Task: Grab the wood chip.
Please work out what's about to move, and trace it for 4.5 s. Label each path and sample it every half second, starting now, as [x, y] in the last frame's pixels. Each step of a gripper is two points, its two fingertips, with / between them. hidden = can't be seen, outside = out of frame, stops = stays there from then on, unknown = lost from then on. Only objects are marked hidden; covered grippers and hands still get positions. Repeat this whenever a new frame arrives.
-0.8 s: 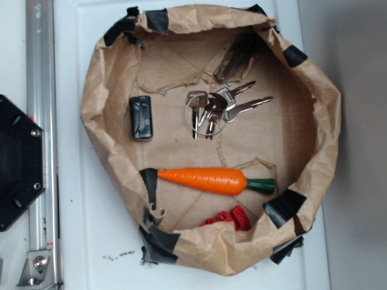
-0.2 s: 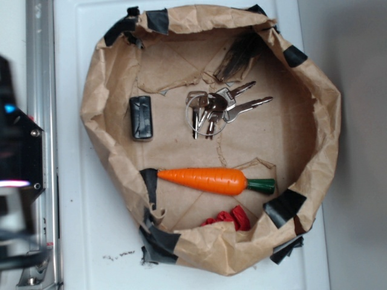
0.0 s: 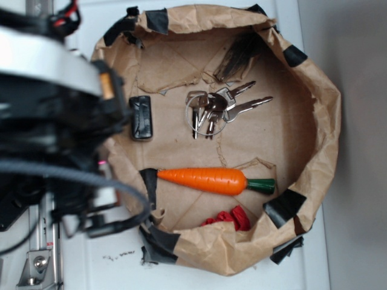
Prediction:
black robot gripper: [100, 121]/[118, 106] [150, 83]/[173, 96] [204, 68]/[230, 83] [214, 54]/[244, 70] [222, 44]/[253, 62] [226, 46]/[254, 62] [231, 51]/[249, 62] [228, 58]/[245, 68] [222, 84]/[239, 94] [215, 110]/[232, 119]

